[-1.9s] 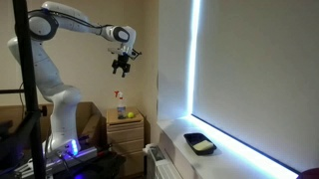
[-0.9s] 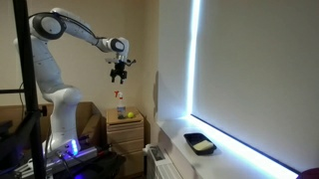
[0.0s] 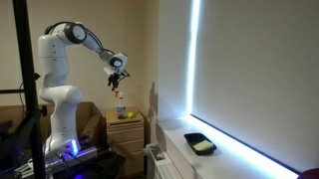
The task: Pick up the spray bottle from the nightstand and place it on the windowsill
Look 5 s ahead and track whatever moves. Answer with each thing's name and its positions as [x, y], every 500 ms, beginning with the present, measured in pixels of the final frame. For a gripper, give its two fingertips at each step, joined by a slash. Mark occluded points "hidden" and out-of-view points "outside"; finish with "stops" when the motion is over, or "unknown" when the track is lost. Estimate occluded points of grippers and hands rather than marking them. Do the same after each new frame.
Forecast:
gripper: [113, 91]/[109, 86] [121, 92]/[119, 88] [128, 88]/[128, 83] [121, 92]/[121, 89] [109, 98]/[110, 95] [113, 96]/[114, 94] [116, 95]/[119, 92] [120, 91]/[124, 87] [122, 90]/[127, 87] [124, 85]/[129, 82] [119, 93]/[124, 89]

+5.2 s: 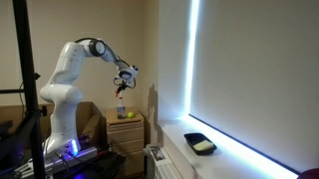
spray bottle with red nozzle: [121, 107] [121, 107] [121, 107] [122, 107] [123, 105] [117, 99] [123, 90] [135, 89] [145, 94] [157, 101] [173, 109]
gripper: [119, 94]/[123, 90] [117, 95]/[122, 92] [118, 99]/[122, 95] [120, 99]/[123, 96] [120, 97]/[122, 96] [117, 89]/[118, 89] [121, 79]/[123, 79] [133, 75]/[135, 75] [146, 79]/[149, 79] [153, 84]/[156, 84] [174, 94]/[177, 93]

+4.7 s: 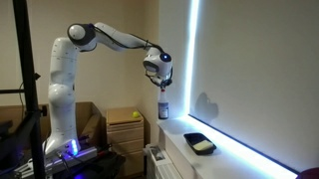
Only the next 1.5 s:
spray bottle with red nozzle: [163, 104] [177, 111] [180, 116] [179, 115]
gripper: [161, 89]/[164, 88] [177, 96]/[180, 96] [181, 100]/[183, 100] [173, 94]/[180, 94]

